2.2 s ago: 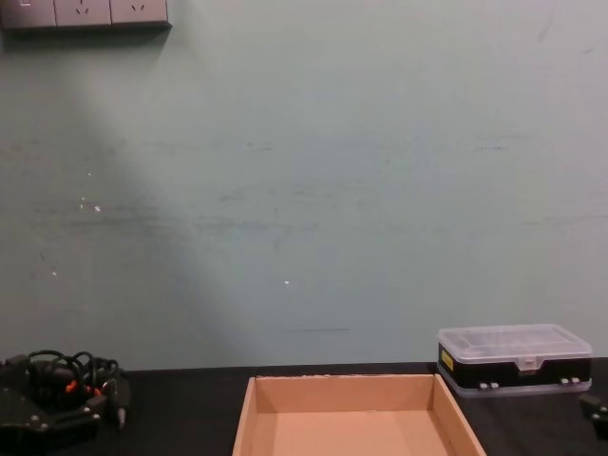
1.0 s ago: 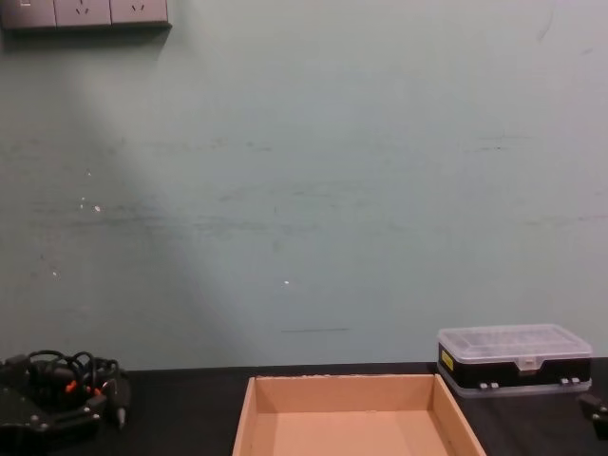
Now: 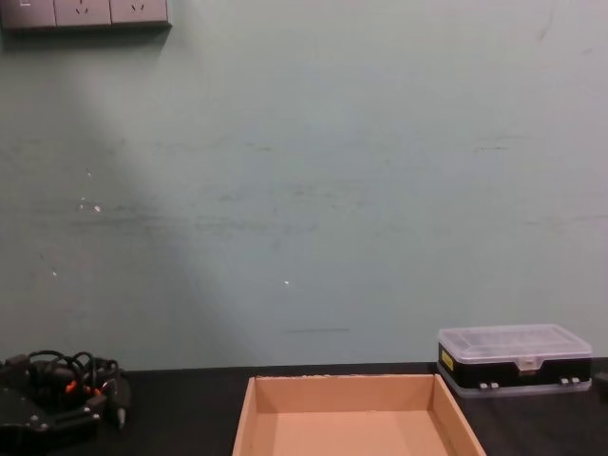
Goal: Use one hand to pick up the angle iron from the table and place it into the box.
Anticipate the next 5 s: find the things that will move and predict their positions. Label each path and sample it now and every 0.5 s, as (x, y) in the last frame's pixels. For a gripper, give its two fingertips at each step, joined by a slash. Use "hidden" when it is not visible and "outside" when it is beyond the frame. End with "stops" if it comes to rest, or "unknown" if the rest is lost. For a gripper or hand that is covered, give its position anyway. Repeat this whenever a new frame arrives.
right gripper: (599, 386)/(606, 380) outside outside outside outside outside outside outside outside outside (475, 345)/(495, 329)

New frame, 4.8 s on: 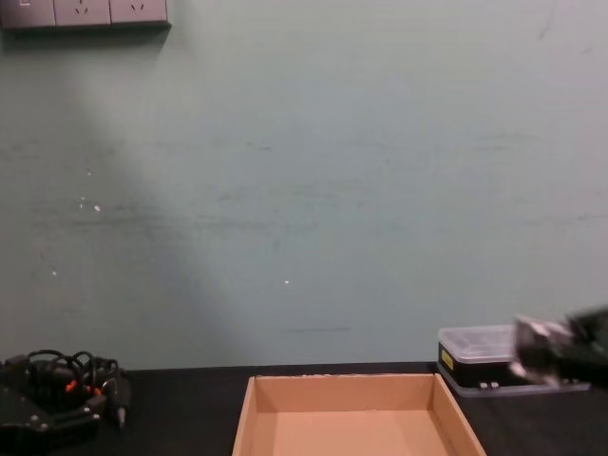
silver angle bracket: (540, 351) (425, 324) (360, 367) (353, 404) (379, 437) (384, 444) stops
right gripper: (523, 357)/(543, 340) (405, 328)/(423, 313) (341, 371)/(358, 357) (322, 399)/(341, 381) (316, 404)/(340, 379) (308, 415)/(347, 370) (313, 401)/(358, 354) (344, 394)/(390, 346) (418, 439)/(465, 383) outside outside

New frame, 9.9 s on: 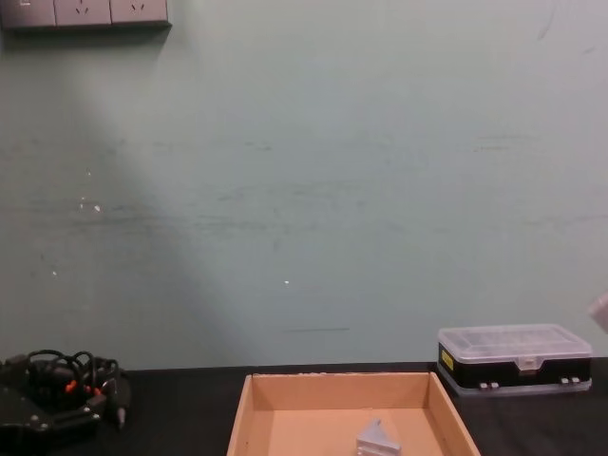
silver angle bracket: hidden hidden (474, 436) (445, 378) (411, 363) (405, 387) (398, 410) (394, 425) stops
right gripper: outside outside (456, 447)/(480, 428) (424, 383)/(447, 366) (392, 366)/(411, 353) (385, 375)/(408, 362) (377, 383)/(405, 370) (368, 390)/(409, 373) (364, 392)/(416, 371) (363, 389)/(419, 365) (370, 380)/(425, 352)

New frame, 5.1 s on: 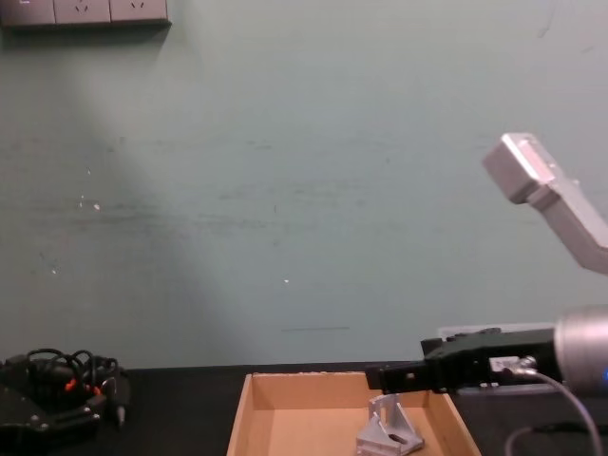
right gripper: (371, 378)/(427, 350) (388, 437)/(434, 392) (405, 454)/(451, 437) outside outside outside outside outside outside outside outside

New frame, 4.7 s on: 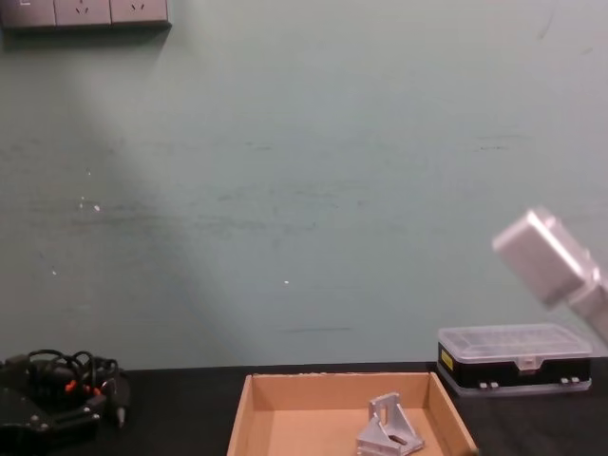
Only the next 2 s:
silver angle bracket: hidden hidden (319, 414) (321, 434) (320, 438)
right gripper: outside outside (284, 408)/(307, 393) (283, 404)/(325, 384) (349, 362)/(405, 333)

